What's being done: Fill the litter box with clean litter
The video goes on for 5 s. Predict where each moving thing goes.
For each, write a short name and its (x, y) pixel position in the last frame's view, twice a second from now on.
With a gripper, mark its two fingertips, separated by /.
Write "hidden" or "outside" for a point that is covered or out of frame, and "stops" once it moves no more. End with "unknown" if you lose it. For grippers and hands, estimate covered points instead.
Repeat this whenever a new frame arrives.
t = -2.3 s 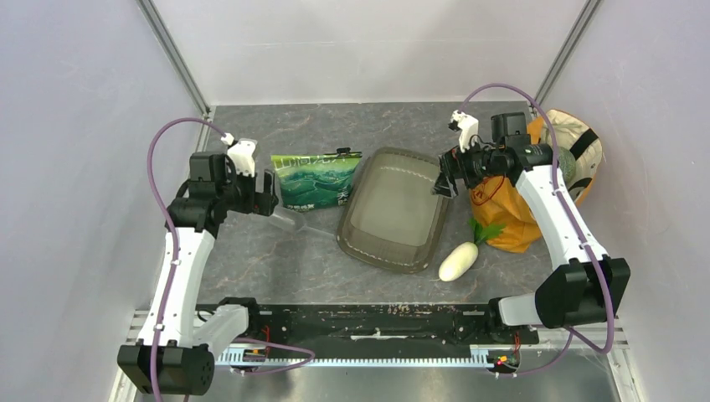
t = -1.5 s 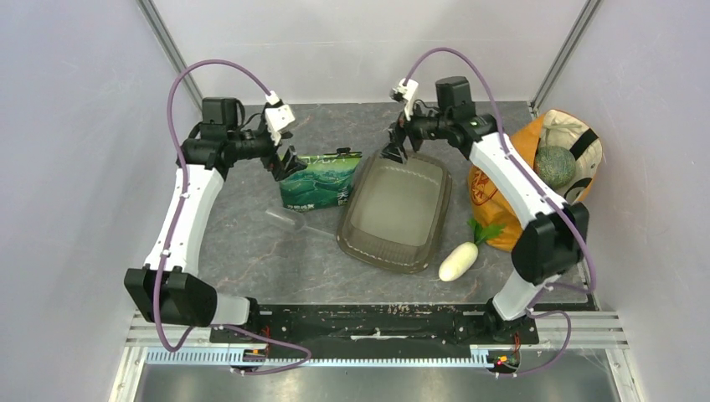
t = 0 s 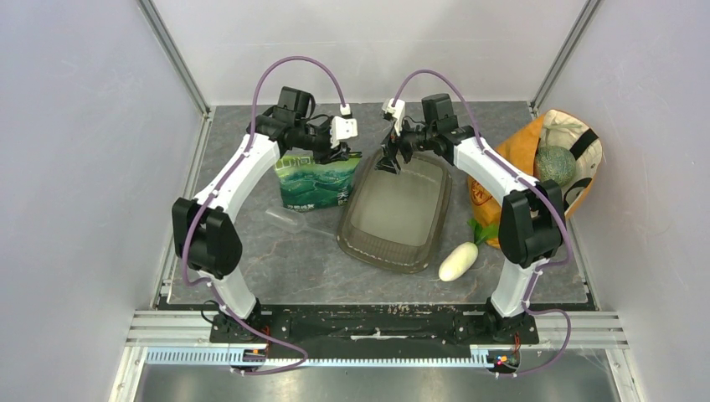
black bag clip: (343, 152) (343, 152) (341, 146) (330, 132) (259, 140) (228, 189) (229, 230) (238, 231) stops
robot's left gripper: (348, 148)/(349, 158) (348, 149)/(348, 155) (346, 146)/(347, 151) (345, 127)/(345, 133) (257, 127)/(262, 131) (224, 205)/(229, 207) (223, 221)/(235, 224) (234, 194)/(248, 202) (307, 231)/(309, 238) (342, 242)/(343, 248) (300, 174)/(317, 192)
robot's right gripper: (374, 166)/(382, 145) (374, 166)/(383, 145) (374, 165)/(382, 144) (372, 163)/(381, 142) (371, 162)/(381, 142) (372, 159)/(383, 139) (373, 163)/(384, 144) (377, 168)/(388, 149) (390, 184)/(402, 167) (408, 174)/(424, 161) (382, 141)/(397, 134)

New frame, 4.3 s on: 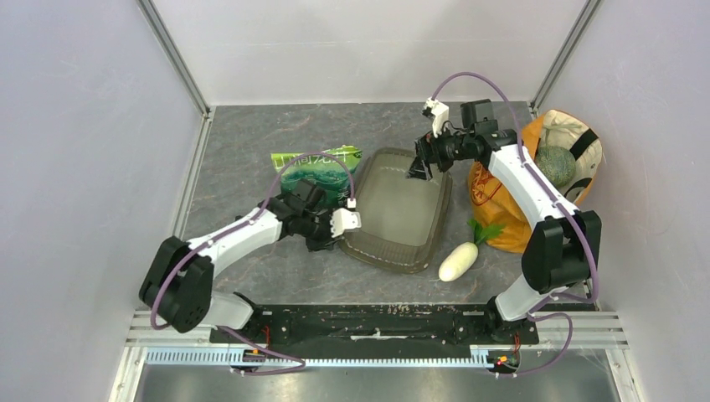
green litter bag: (316, 179) (316, 179) (316, 179) (316, 179) (316, 178) (314, 171) (312, 167) (308, 167) (306, 166) (298, 164) (299, 167)
robot's left gripper: (332, 242)/(333, 247) (333, 211)/(341, 227) (252, 149)/(272, 145) (268, 154)/(278, 138) (273, 166)/(283, 148) (283, 143)/(289, 132) (289, 137)/(289, 137) (286, 137)/(286, 137) (284, 137)/(284, 137) (262, 138)/(262, 138) (235, 164)/(245, 165)
robot's right gripper: (407, 175)/(422, 162) (398, 152)/(413, 142) (355, 141)/(368, 141) (349, 137)/(359, 138) (347, 138)/(357, 139) (350, 142)/(361, 143) (342, 143)/(348, 143) (337, 168)/(344, 162) (337, 174)/(343, 166) (324, 153)/(324, 153) (316, 161)/(316, 161)

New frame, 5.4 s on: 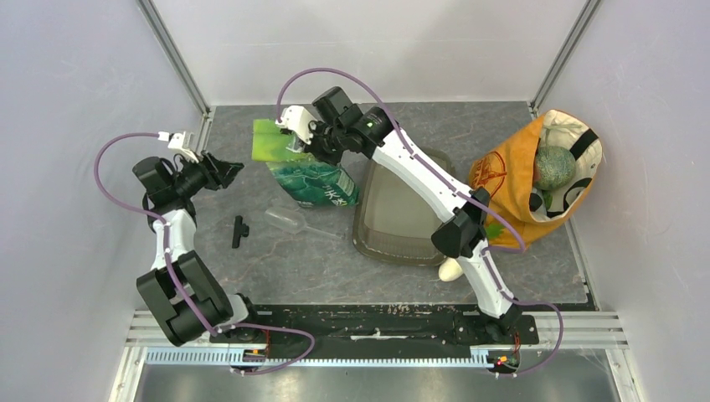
green litter bag: (305, 167) (279, 162) (288, 165) (285, 176) (283, 180) (283, 182) (291, 184) stops
clear plastic scoop: (297, 223) (297, 223) (297, 223) (297, 223) (297, 223) (297, 223) (297, 227) (300, 239) (296, 231) stops
robot's left gripper: (230, 163)/(241, 164) (217, 138)/(236, 144) (222, 113)/(242, 134) (259, 133)/(271, 159) (275, 137)/(280, 161) (277, 162)/(277, 167) (277, 161)/(277, 161) stops
robot's right gripper: (317, 158)/(317, 158) (298, 156)/(298, 156) (316, 168)/(316, 168) (314, 177)/(314, 177) (314, 178)/(314, 178) (315, 176)/(315, 176) (328, 176)/(330, 144) (325, 132)/(334, 113) (326, 164)/(334, 152) (316, 156)/(329, 143) (320, 159)/(328, 146)

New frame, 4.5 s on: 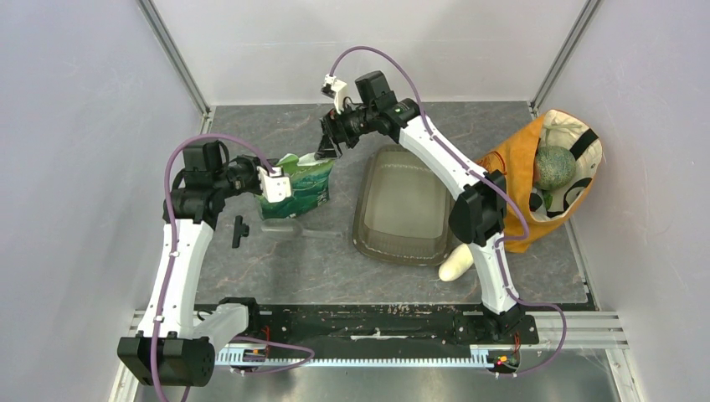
robot's left gripper: (278, 161)/(278, 161) (279, 160)/(279, 160) (279, 160)/(279, 160) (273, 142)/(278, 154) (304, 145)/(306, 159) (309, 158)/(307, 171) (308, 163)/(306, 174) (309, 160)/(309, 160) (313, 160)/(312, 164) (223, 121)/(242, 143) (237, 158)/(250, 180)
robot's right gripper: (316, 157)/(329, 143) (320, 159)/(328, 146) (318, 160)/(320, 156) (316, 158)/(316, 158) (314, 161)/(314, 161) (314, 157)/(314, 157) (314, 156)/(314, 156) (313, 152)/(313, 152) (307, 143)/(307, 143) stops

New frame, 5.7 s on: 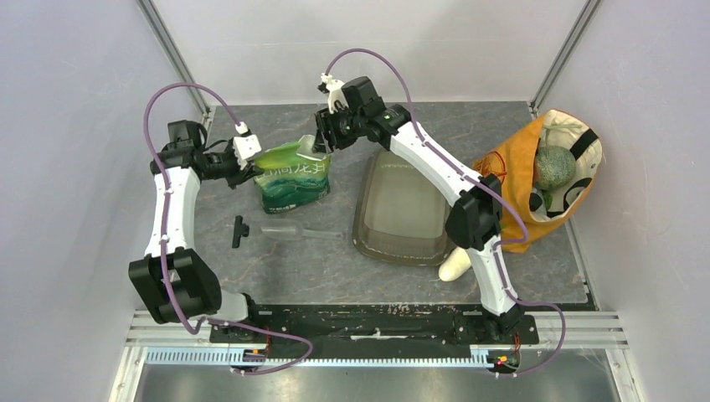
green litter bag: (292, 175) (293, 175) (297, 172) (300, 171) (301, 177) (304, 174) (307, 175) stops
robot's left gripper: (262, 168)/(263, 171) (266, 170)/(266, 170) (282, 163)/(282, 163) (282, 155)/(282, 155) (296, 166)/(296, 166) (288, 162)/(288, 162) (285, 171)/(286, 176) (283, 172)/(283, 172) (272, 163)/(282, 187) (248, 191)/(267, 206) (241, 216)/(257, 216)
robot's right gripper: (314, 150)/(326, 144) (324, 152)/(324, 152) (300, 150)/(300, 150) (295, 153)/(295, 153) (296, 165)/(296, 165) (303, 152)/(303, 152) (323, 151)/(323, 151) (335, 148)/(335, 148) (337, 151)/(344, 149) (334, 144)/(349, 141) (326, 137)/(349, 131)

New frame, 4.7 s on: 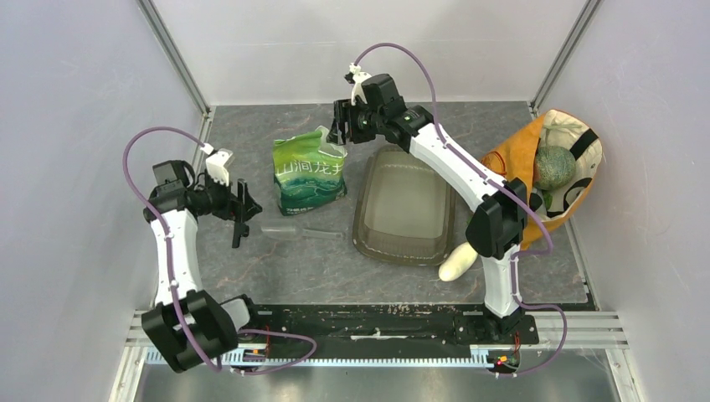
clear plastic scoop: (296, 231) (297, 229) (298, 226) (298, 224) (283, 221) (298, 202) (324, 176) (341, 154) (353, 142) stops
robot's left gripper: (240, 200)/(260, 208) (245, 222)/(258, 223) (264, 220)/(272, 222) (273, 220)/(277, 221) (267, 218)/(267, 218) (261, 198)/(261, 198) (298, 162)/(298, 162) (314, 147)/(314, 147) (313, 144)/(313, 144) (318, 147)/(318, 147) (320, 147)/(320, 147)
robot's right gripper: (329, 139)/(346, 135) (336, 124)/(360, 118) (352, 119)/(377, 114) (364, 114)/(390, 112) (370, 123)/(394, 121) (386, 141)/(400, 141) (400, 134)/(403, 136) (398, 130)/(396, 135) (414, 127)/(413, 137) (395, 133)/(394, 139) (395, 138)/(394, 142)

